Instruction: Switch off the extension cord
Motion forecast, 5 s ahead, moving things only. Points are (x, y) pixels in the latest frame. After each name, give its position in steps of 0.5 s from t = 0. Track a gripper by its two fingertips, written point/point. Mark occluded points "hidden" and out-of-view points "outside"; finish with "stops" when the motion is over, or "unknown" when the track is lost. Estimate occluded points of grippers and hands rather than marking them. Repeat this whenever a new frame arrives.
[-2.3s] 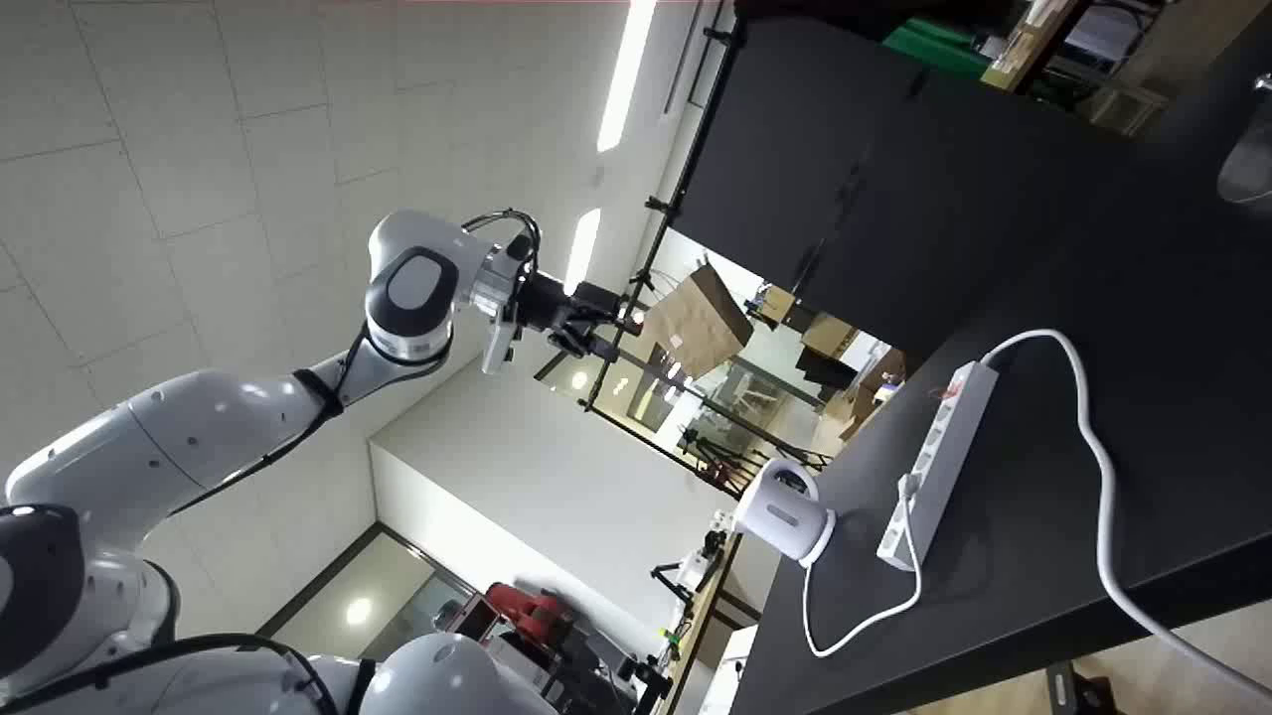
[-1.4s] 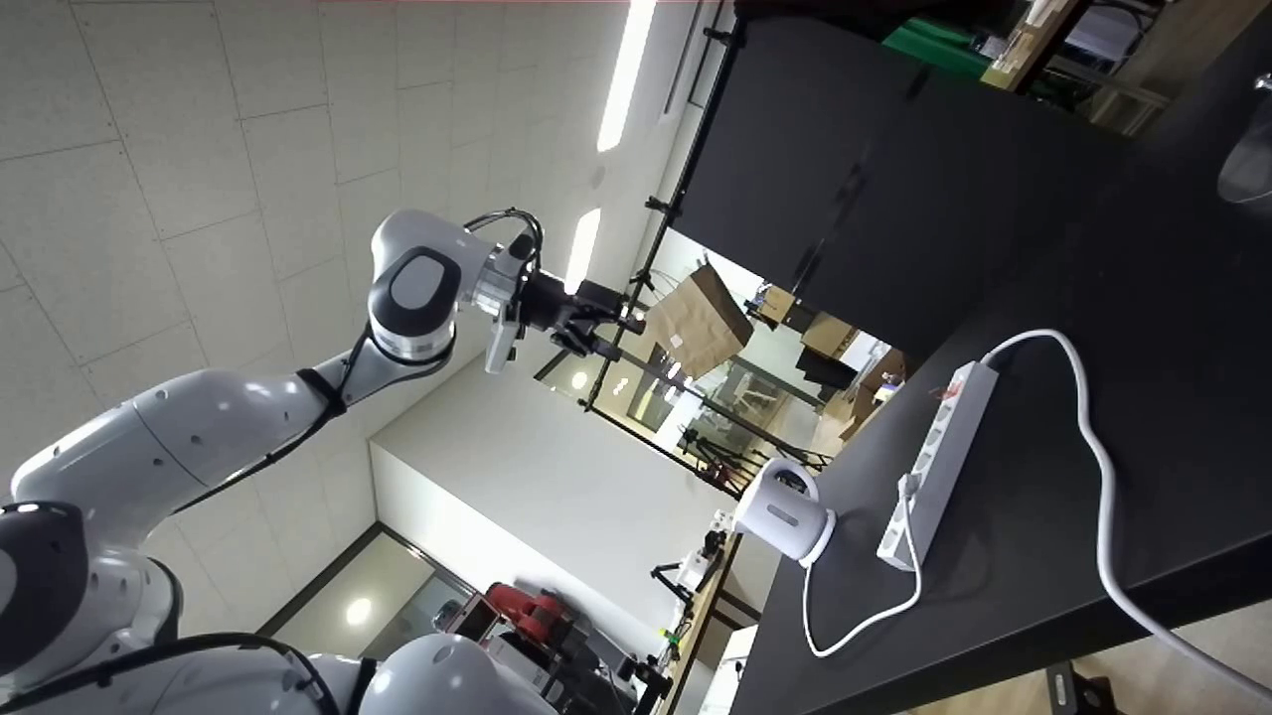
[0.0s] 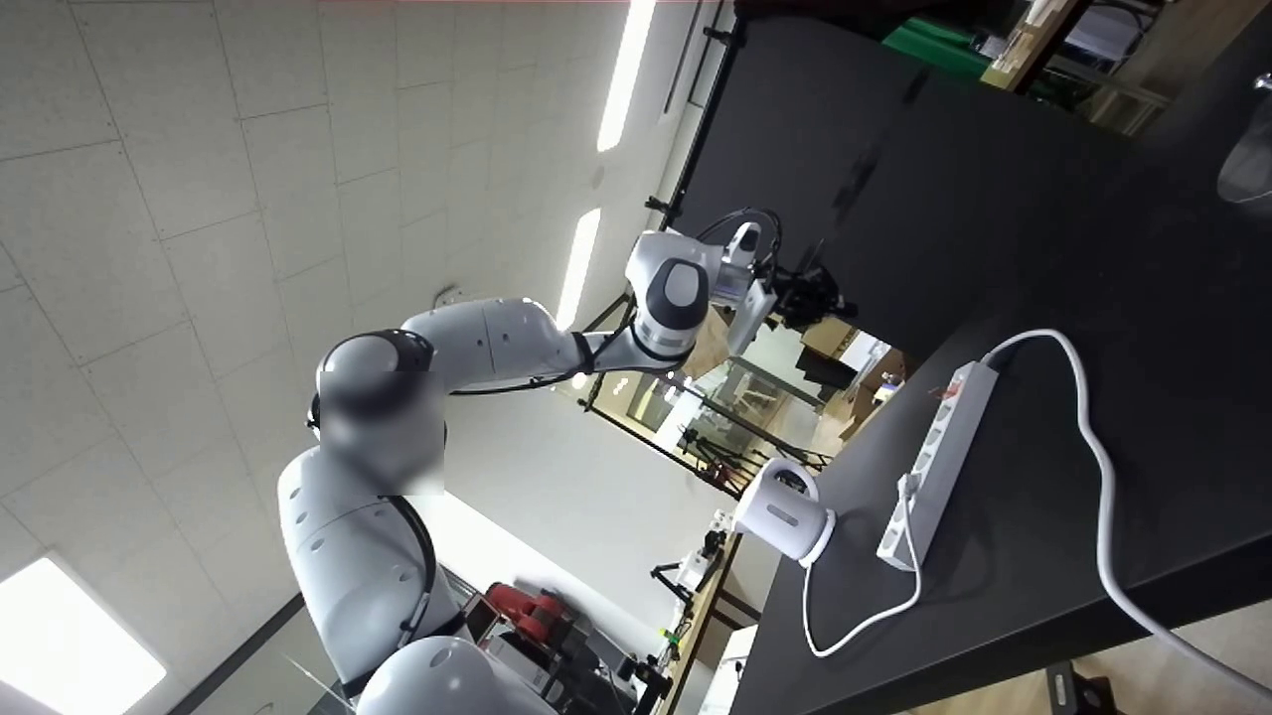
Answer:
gripper: (856, 310)/(856, 311) (867, 314)/(867, 314) (868, 315)/(867, 316) (885, 330)/(885, 331) (907, 343)/(907, 343) (925, 324)/(925, 325) (928, 322)/(928, 323) (930, 325)/(930, 325) (940, 337)/(940, 338) (948, 355)/(947, 355) (954, 370)/(954, 370)

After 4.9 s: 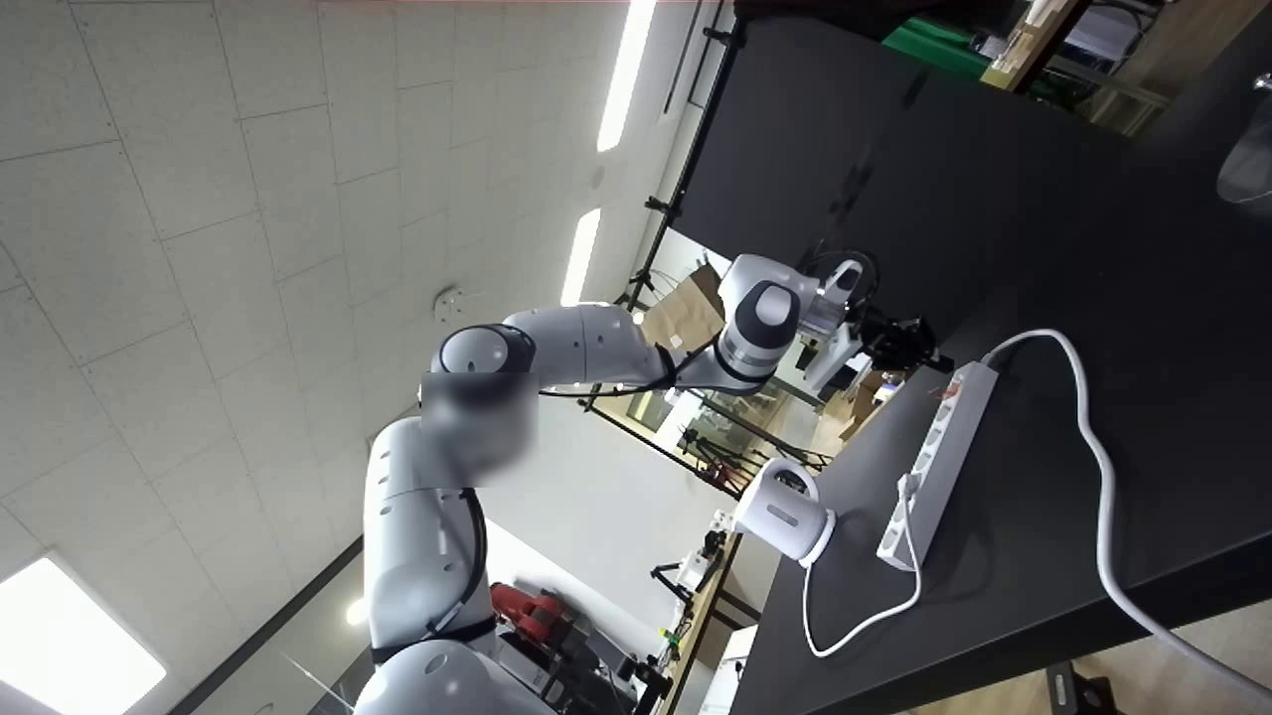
gripper: (953, 366)/(953, 366) (956, 377)/(956, 377) (957, 382)/(956, 382) (960, 383)/(960, 383) (961, 385)/(960, 385) (963, 383)/(963, 384) (967, 381)/(966, 381) (970, 379)/(970, 379) (974, 375)/(973, 375) (969, 370)/(968, 370) (909, 348)/(908, 349)

